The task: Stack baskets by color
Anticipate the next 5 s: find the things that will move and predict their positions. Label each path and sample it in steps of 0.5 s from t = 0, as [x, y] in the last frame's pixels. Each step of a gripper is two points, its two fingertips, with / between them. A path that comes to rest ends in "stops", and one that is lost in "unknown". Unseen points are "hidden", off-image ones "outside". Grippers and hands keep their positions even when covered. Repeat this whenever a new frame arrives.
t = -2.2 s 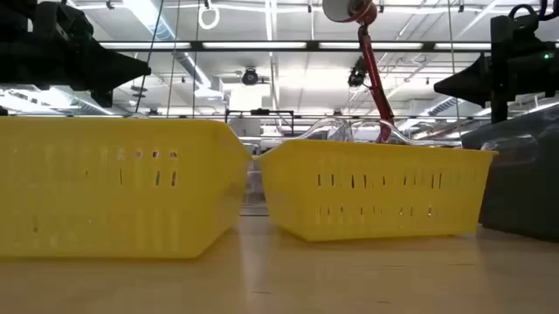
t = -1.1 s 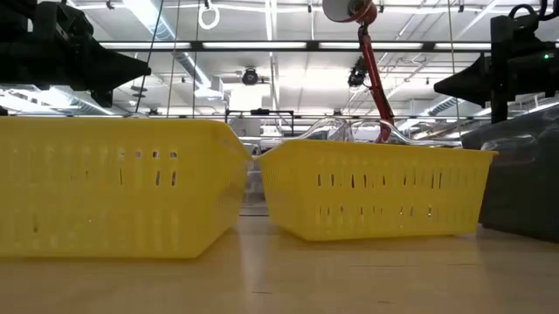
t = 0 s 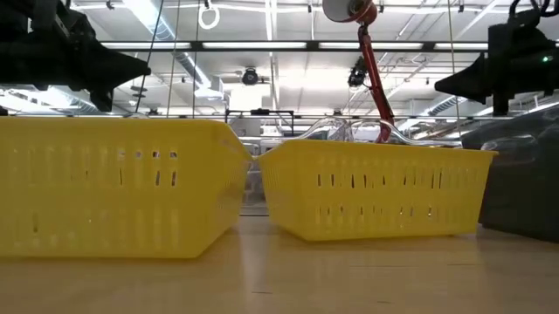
robot's left gripper: [148, 69]/[146, 66] [146, 61]/[144, 58] [130, 8]/[128, 6] [132, 4]/[131, 2] [132, 1]/outside outside [133, 6]/[132, 4] [133, 6]/[132, 5] [135, 10]/[134, 8] [138, 17]/[138, 15] [138, 17]/[138, 15]
robot's right gripper: [435, 87]/[435, 87] [436, 76]/[436, 77] [437, 45]/[437, 47] [437, 31]/[437, 33] [446, 34]/[445, 35] [537, 36]/[536, 36] [543, 16]/[543, 16] [549, 67]/[547, 85] [485, 98]/[505, 114] [493, 139]/[516, 148] [532, 153]/[546, 159]

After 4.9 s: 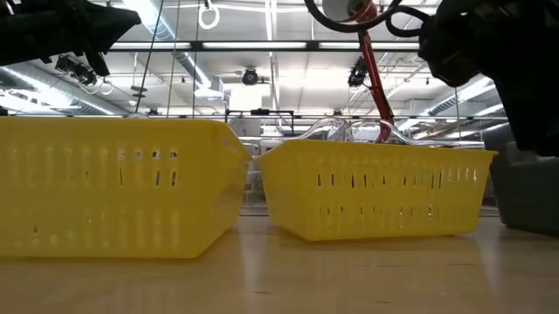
yellow slotted basket: [118, 186] [116, 186] [107, 186] stops
yellow slotted basket: [373, 189] [369, 189] [348, 190] stops
gray translucent basket: [527, 175] [514, 163] [518, 109] [486, 87] [491, 96] [508, 135] [525, 174] [527, 174] [527, 174] [506, 113] [466, 57]
robot's right gripper: [531, 151]/[550, 159] outside outside outside outside outside outside outside outside outside outside

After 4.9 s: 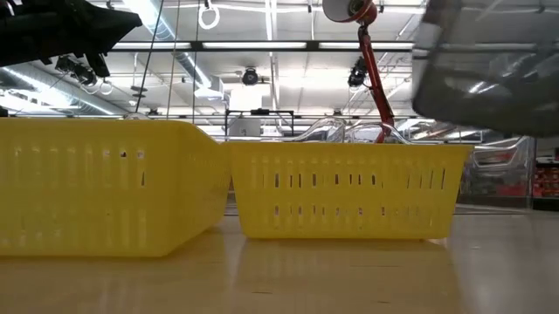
gray translucent basket: [489, 65] [381, 36] [316, 63] [313, 112] [309, 106] [301, 129] [304, 143] [306, 157] hidden hidden hidden
robot's right gripper: outside outside [322, 72]/[322, 72] [315, 123]/[315, 123] [308, 117]/[308, 117] [303, 137]/[303, 137] [308, 148]/[308, 148] [318, 159]/[318, 159] [325, 158]/[323, 158] [312, 144]/[310, 145] [300, 164]/[300, 163]

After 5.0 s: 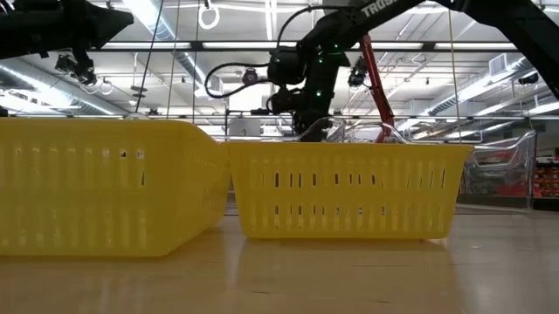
gray translucent basket: hidden hidden hidden hidden hidden hidden hidden hidden [143, 133] [206, 101] [270, 96]
robot's left gripper: [132, 18]/[132, 17] [144, 49]/[144, 48] [138, 72]/[141, 67] [140, 100]/[144, 98] [140, 132]/[142, 131] [134, 157]/[127, 160] [133, 173]/[125, 176] [122, 173]/[121, 173] [134, 125]/[134, 125] [191, 92]/[191, 92] [270, 98]/[270, 98]
robot's right gripper: [300, 164]/[300, 163] [278, 143]/[278, 143] [308, 103]/[309, 104] [317, 76]/[317, 79] [328, 38]/[326, 42] [331, 40]/[329, 44] [331, 41]/[329, 45] [346, 52]/[343, 56] [364, 49]/[362, 53] [375, 45]/[373, 50] [376, 39]/[375, 44]

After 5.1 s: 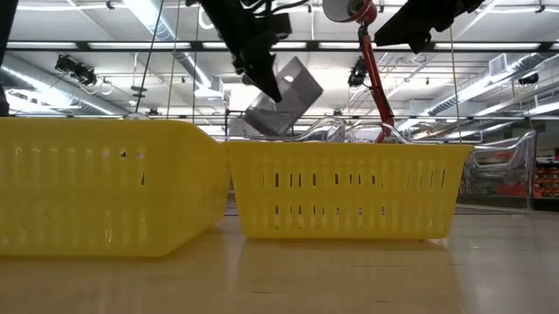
gray translucent basket: [283, 99] [287, 116] [292, 124] [292, 129] [286, 132] [283, 137] [280, 130] [278, 124] [276, 121] [274, 131] hidden
robot's left gripper: [281, 99]/[281, 99] [290, 122]/[290, 122] [290, 115]/[290, 115] [282, 141]/[282, 141] [279, 131]/[279, 131] [274, 133]/[275, 134] [273, 134]/[273, 134] [261, 119]/[261, 119] [266, 114]/[266, 114] [261, 121]/[261, 121] [267, 126]/[266, 126]
robot's right gripper: [376, 38]/[375, 43] [376, 36]/[374, 41] [377, 31]/[375, 36] [379, 27]/[377, 32] [379, 27]/[376, 32] [379, 27]/[377, 32] [381, 24]/[379, 29] [382, 20]/[379, 25] [379, 19]/[376, 24] [381, 23]/[378, 28] [383, 23]/[380, 28]

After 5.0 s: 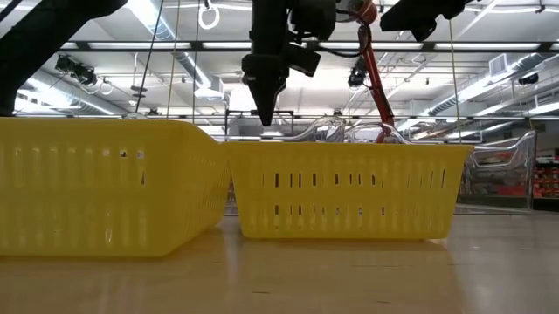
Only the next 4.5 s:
clear plastic basket: [236, 168] [236, 168] [236, 168] [236, 168] [236, 168] [236, 168] [236, 168] [236, 168] [234, 168] [224, 166]
robot's left gripper: [267, 126]/[266, 126] [272, 98]/[271, 98] [265, 111]/[262, 113] [254, 121]/[255, 124] [255, 123]/[256, 124] [215, 99]/[214, 97] [163, 110]/[144, 113] [164, 133]/[133, 139] [150, 169]/[132, 173] [138, 173]/[137, 173]
robot's right gripper: [383, 23]/[380, 28] [391, 42]/[389, 46] [406, 37]/[403, 41] [395, 26]/[393, 30] [396, 24]/[393, 29] [396, 25]/[393, 29] [386, 33]/[385, 37] stops

